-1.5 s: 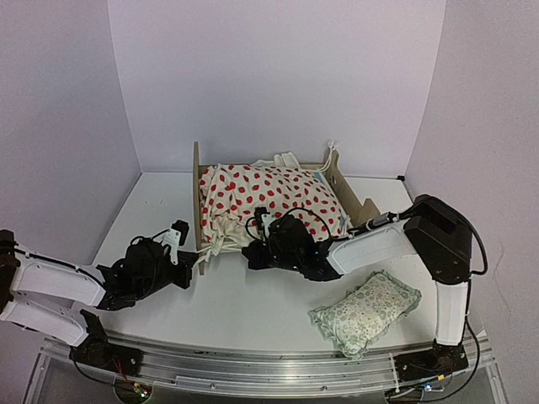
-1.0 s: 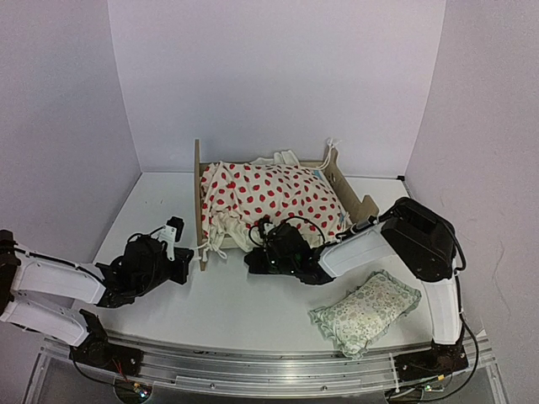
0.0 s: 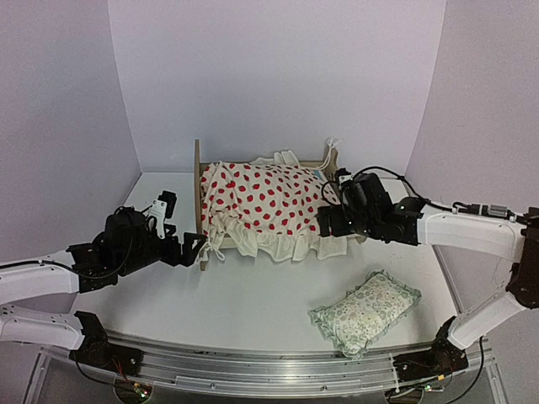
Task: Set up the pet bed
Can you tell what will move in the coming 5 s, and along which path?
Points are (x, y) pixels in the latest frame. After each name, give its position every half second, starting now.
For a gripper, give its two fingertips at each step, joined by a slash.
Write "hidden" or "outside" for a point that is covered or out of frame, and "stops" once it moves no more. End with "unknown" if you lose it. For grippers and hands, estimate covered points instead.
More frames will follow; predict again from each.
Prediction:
wooden pet bed frame: (276, 204) (270, 206) (264, 208) (254, 210) (233, 206) (226, 206) stops
strawberry-print ruffled cushion: (272, 205) (266, 209) (259, 212) (250, 213) (229, 208) (220, 207) (220, 207) (221, 207) (221, 207) (217, 195) (214, 188)
robot's left gripper: (175, 229)/(204, 239) (190, 222)/(220, 234) (180, 214)/(204, 223) (158, 201)/(179, 208) (140, 186)/(163, 189) (130, 173)/(159, 176) (107, 173)/(136, 164) (112, 196)/(137, 187) (133, 206)/(156, 197) (171, 217)/(189, 215) (218, 256)/(234, 268)
robot's right gripper: (318, 218)/(352, 213) (357, 198)/(384, 203) (360, 222)/(368, 224) (345, 246)/(352, 247) (297, 257)/(312, 258) (289, 243)/(314, 233) (254, 247)/(272, 238) (247, 246)/(266, 241) (255, 238)/(255, 238) (261, 205)/(261, 205) (261, 182)/(262, 182)

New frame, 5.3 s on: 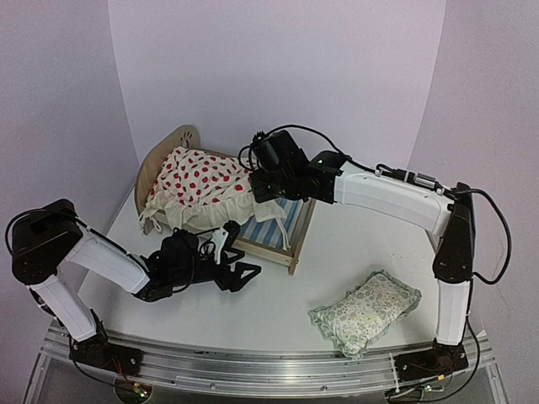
robot's left gripper: (244, 254)/(260, 269) (267, 238)/(285, 257) (279, 234)/(292, 246) (283, 234)/(289, 238) (286, 237)/(286, 237) (292, 244)/(292, 244) (290, 253)/(290, 253) (283, 261)/(283, 261) (289, 250)/(289, 250) (281, 252)/(281, 252) (280, 255)/(282, 255)
robot's right gripper: (264, 182)/(264, 181) (266, 193)/(266, 193) (268, 196)/(269, 195) (268, 194)/(269, 194) (268, 193)/(269, 193) (270, 193)/(270, 192) (275, 201)/(276, 201) (279, 200)/(279, 200) (285, 186)/(286, 186) (281, 184)/(281, 184) (278, 178)/(279, 178)

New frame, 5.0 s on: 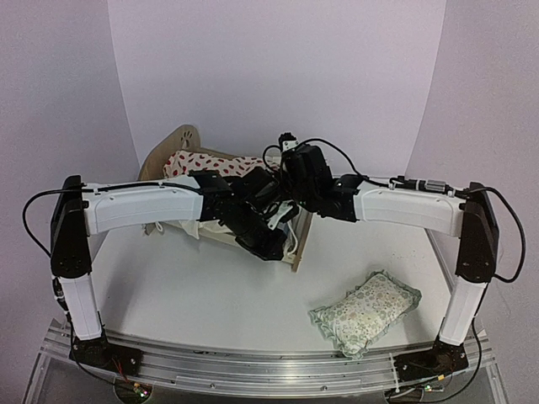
robot's left gripper: (280, 256)/(281, 257) (271, 258)/(287, 270) (266, 248)/(280, 266) (279, 237)/(291, 255) (289, 235)/(297, 250) (287, 233)/(296, 249) (289, 241)/(289, 242) (288, 242)/(289, 244) (285, 236)/(292, 248) (290, 237)/(295, 246) (291, 244)/(291, 244)
robot's right gripper: (278, 179)/(278, 179) (279, 191)/(279, 191) (274, 197)/(274, 197) (275, 196)/(276, 196) (282, 195)/(282, 195) (278, 193)/(278, 193) (278, 197)/(278, 197) (278, 197)/(278, 197) (278, 196)/(278, 196) (279, 197)/(279, 197) (287, 196)/(287, 196)

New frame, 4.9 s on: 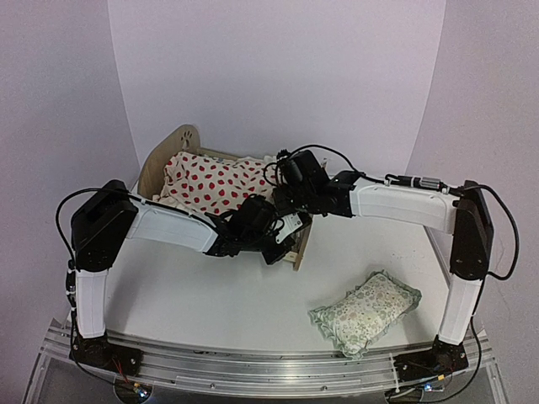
robot's left gripper: (291, 243)/(292, 244) (285, 247)/(286, 249) (276, 234)/(284, 246) (276, 233)/(284, 246) (273, 228)/(286, 244) (279, 224)/(290, 237) (275, 220)/(290, 234) (268, 203)/(282, 215) (273, 212)/(281, 219) (278, 211)/(282, 214) (281, 212)/(284, 215)
robot's right gripper: (285, 196)/(286, 196) (284, 195)/(284, 195) (280, 191)/(281, 191) (280, 185)/(281, 185) (277, 186)/(277, 186) (278, 185)/(278, 185) (279, 188)/(279, 188) (280, 193)/(280, 193) (282, 195)/(282, 195) stops

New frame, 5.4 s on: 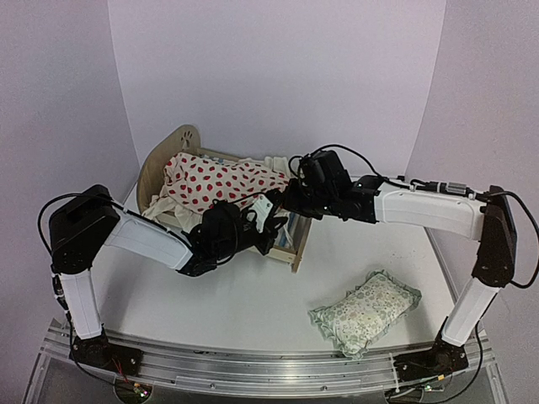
robot's left gripper: (285, 219)/(285, 219) (286, 216)/(286, 216) (284, 210)/(284, 210) (281, 211)/(282, 211) (282, 211)/(282, 211) (282, 211)/(282, 211) (281, 210)/(281, 210) (283, 207)/(284, 207) (259, 214)/(278, 223) (270, 226)/(281, 237) (278, 230)/(291, 243)
robot's right gripper: (282, 198)/(289, 201) (303, 215)/(315, 213) (287, 238)/(295, 235) (279, 233)/(288, 229) (278, 229)/(287, 225) (278, 227)/(285, 224) (283, 225)/(283, 225) (287, 216)/(287, 216) (293, 211)/(293, 210) stops

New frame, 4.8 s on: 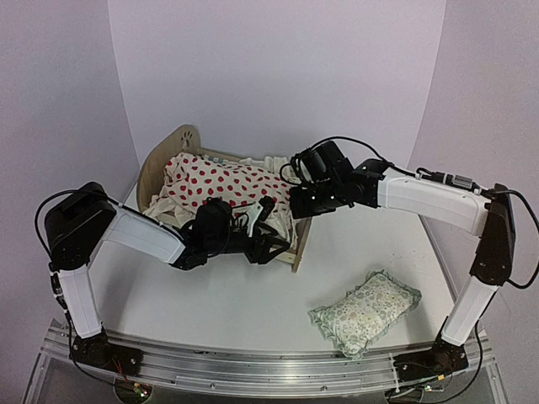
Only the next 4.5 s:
robot's left gripper: (276, 233)/(288, 245) (286, 218)/(298, 230) (292, 223)/(293, 223) (291, 223)/(291, 223) (291, 226)/(291, 226) (278, 231)/(289, 242) (255, 232)/(276, 247) (245, 239)/(266, 253) (242, 256)/(256, 262) (251, 264)/(266, 269)
robot's right gripper: (292, 208)/(293, 208) (291, 208)/(292, 208) (292, 209)/(292, 209) (299, 210)/(299, 210) (294, 220)/(294, 220) (297, 244)/(297, 244) (288, 247)/(291, 248) (283, 245)/(295, 246) (288, 238)/(303, 238) (289, 238)/(304, 237)

